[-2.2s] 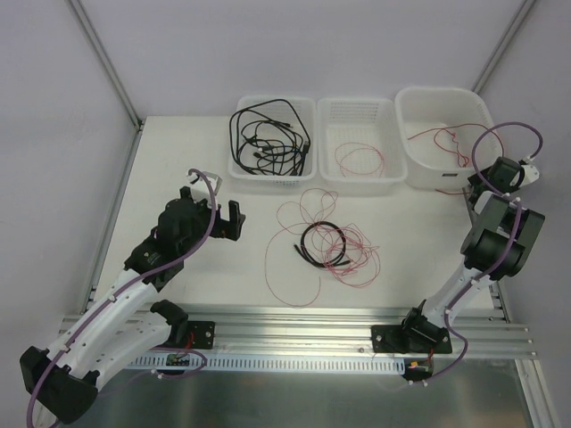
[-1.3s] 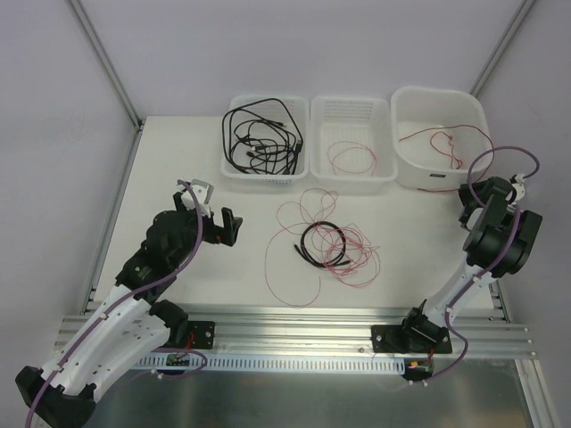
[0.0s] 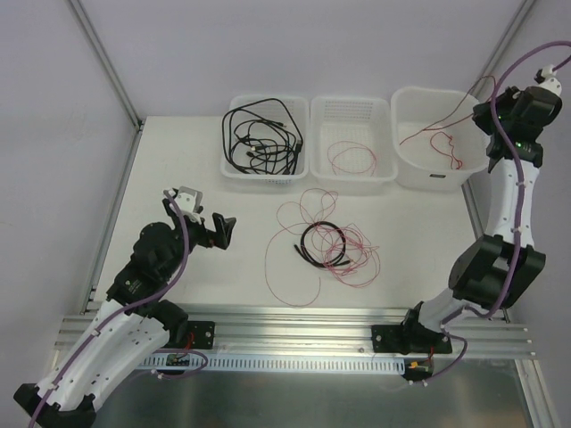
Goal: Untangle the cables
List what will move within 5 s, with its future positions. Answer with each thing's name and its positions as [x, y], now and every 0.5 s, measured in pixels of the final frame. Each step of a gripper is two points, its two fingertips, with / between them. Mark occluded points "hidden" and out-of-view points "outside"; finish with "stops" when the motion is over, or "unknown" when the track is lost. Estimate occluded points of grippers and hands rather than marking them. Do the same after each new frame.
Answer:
thick red wire: [448, 127] [435, 145] stops
coiled black cable: [322, 245] [322, 245] [322, 245] [322, 245] [322, 245] [326, 247] [335, 251] [335, 252] [335, 254] [310, 227] [272, 184]
tangle of thin pink wire: [326, 247] [326, 247] [326, 247] [326, 247] [326, 247] [330, 247] [338, 249] [338, 249] [338, 250] [335, 246] [330, 239]
robot's left gripper: [203, 206]/[235, 217] [206, 208]/[237, 219] [211, 210]/[241, 222] [223, 220]/[251, 233] [231, 223]/[258, 236] [271, 216]/[298, 226] [308, 224]/[324, 231] [312, 240]/[321, 244] [318, 246]/[320, 247] [303, 216]/[304, 216] [242, 167]/[243, 167]
robot's right gripper: [477, 108]/[477, 109] [453, 119]/[462, 125] [434, 108]/[463, 121] [345, 221]/[373, 220] [349, 257]/[365, 257] [382, 252]/[382, 252] [387, 256]/[388, 256] [387, 257]/[387, 257] [386, 258]/[386, 258] [389, 257]/[389, 257] [393, 259]/[393, 259]

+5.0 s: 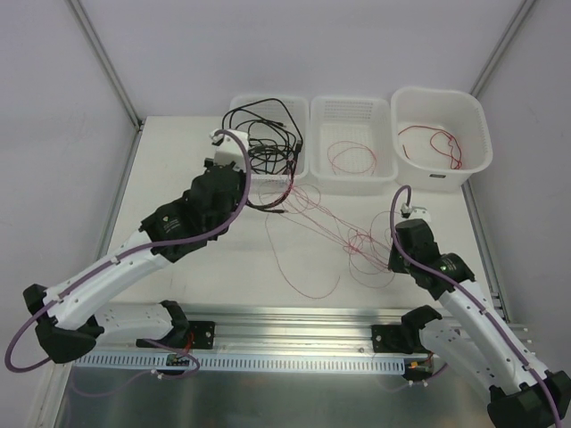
coiled black cable: [269, 181] [257, 205] [288, 228] [288, 223] [288, 217] [269, 190] [245, 170] [266, 196] [277, 208] [259, 195] [242, 187]
tangle of thin pink wire: [329, 239] [322, 249] [320, 262] [319, 260] [318, 259] [314, 248] [309, 241] [309, 252] [312, 256] [312, 256] [317, 256]
robot's left gripper: [236, 167]/[237, 167] [227, 187]/[228, 187] [267, 204]/[268, 205] [264, 202]/[265, 202] [264, 202]/[265, 203] [238, 174]/[239, 174] [207, 165]/[208, 165] [243, 186]/[244, 186] [246, 192]/[247, 192] [220, 181]/[221, 181] [217, 179]/[218, 179]
robot's right gripper: [393, 259]/[394, 259] [361, 248]/[384, 247] [315, 235]/[331, 224] [309, 248]/[326, 235] [305, 242]/[312, 239] [314, 253]/[314, 253] [355, 261]/[369, 257] [314, 239]/[328, 227] [303, 240]/[312, 225] [353, 222]/[353, 222] [347, 237]/[366, 231]

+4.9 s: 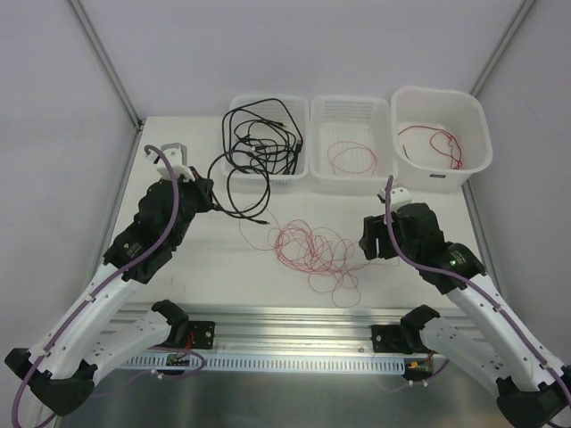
coiled black cable: [239, 186] [249, 190] [259, 195] [268, 198] [273, 200] [277, 202] [281, 200] [294, 193] [316, 206] stops
tangle of thin pink wire: [316, 255] [320, 258] [323, 261] [327, 263] [327, 263] [327, 263] [328, 263] [329, 262] stops
robot's left gripper: [210, 179]/[211, 179] [232, 183]/[233, 183] [234, 184]/[235, 184] [236, 185]/[237, 185] [235, 189]/[236, 189] [242, 188]/[243, 188] [247, 187]/[248, 187] [234, 200]/[258, 203] [277, 236]/[291, 256] [286, 234]/[302, 260] [299, 231]/[303, 237]
robot's right gripper: [360, 242]/[382, 236] [314, 207]/[328, 207] [295, 204]/[307, 204] [290, 210]/[291, 210] [326, 210]/[346, 206] [304, 209]/[317, 204] [290, 206]/[292, 205] [322, 181]/[323, 181] [339, 198]/[340, 198] stops

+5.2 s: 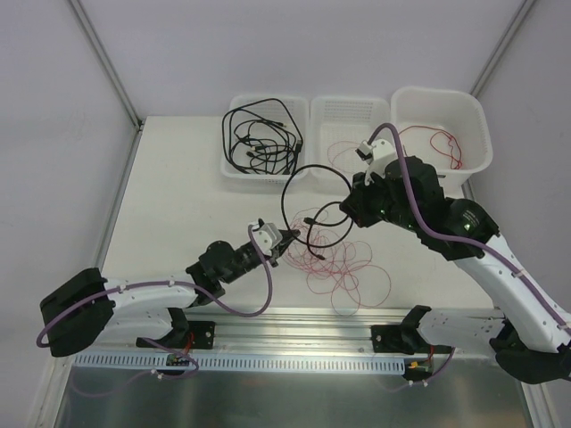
coiled black cable: [318, 210] [333, 211] [318, 203] [304, 199] [289, 169] [271, 128] [266, 127] [264, 143] stops
tangle of thin pink wire: [334, 260] [333, 262] [329, 264] [327, 266] [326, 265] [326, 265] [326, 265] [326, 265] [325, 265] [315, 262] [316, 237]
robot's left gripper: [299, 230]/[300, 231] [285, 228]/[293, 236] [261, 220]/[285, 240] [284, 211]/[296, 218] [279, 192]/[280, 192] [264, 119]/[265, 119] [264, 136]/[265, 136] [246, 144]/[270, 137] [223, 192]/[250, 192] [206, 216]/[235, 219] [203, 214]/[233, 218]
robot's right gripper: [343, 204]/[343, 204] [361, 207]/[362, 207] [343, 193]/[343, 192] [327, 193]/[327, 193] [316, 206]/[335, 197] [352, 229]/[378, 212] [361, 262]/[387, 247] [348, 270]/[375, 261] [335, 267]/[364, 269] [306, 252]/[335, 251] [308, 247]/[308, 247]

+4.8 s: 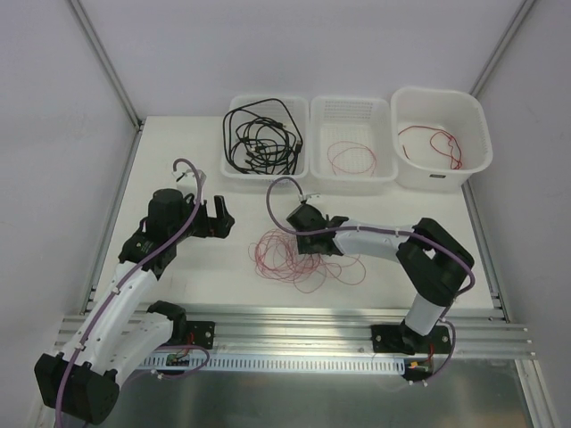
tangle of thin pink wire: [304, 259] [330, 210] [356, 160] [352, 150] [351, 157] [350, 159] [350, 158] [350, 158] [356, 155] [350, 159] [351, 156]
robot's left gripper: [204, 215]/[234, 219] [203, 214]/[233, 218] [201, 214]/[231, 217] [201, 214]/[231, 217] [202, 217]/[232, 220] [202, 217]/[232, 220] [201, 216]/[231, 220] [203, 217]/[232, 221] [204, 218]/[233, 222] [204, 217]/[234, 222] [192, 213]/[223, 218]
robot's right gripper: [304, 247]/[317, 245] [318, 242]/[318, 242] [357, 137]/[357, 137] [373, 83]/[373, 83] [351, 118]/[374, 119] [365, 168]/[385, 166] [359, 197]/[373, 195] [363, 192]/[363, 192] [363, 124]/[363, 124] [346, 148]/[362, 150] [388, 124]/[424, 124]

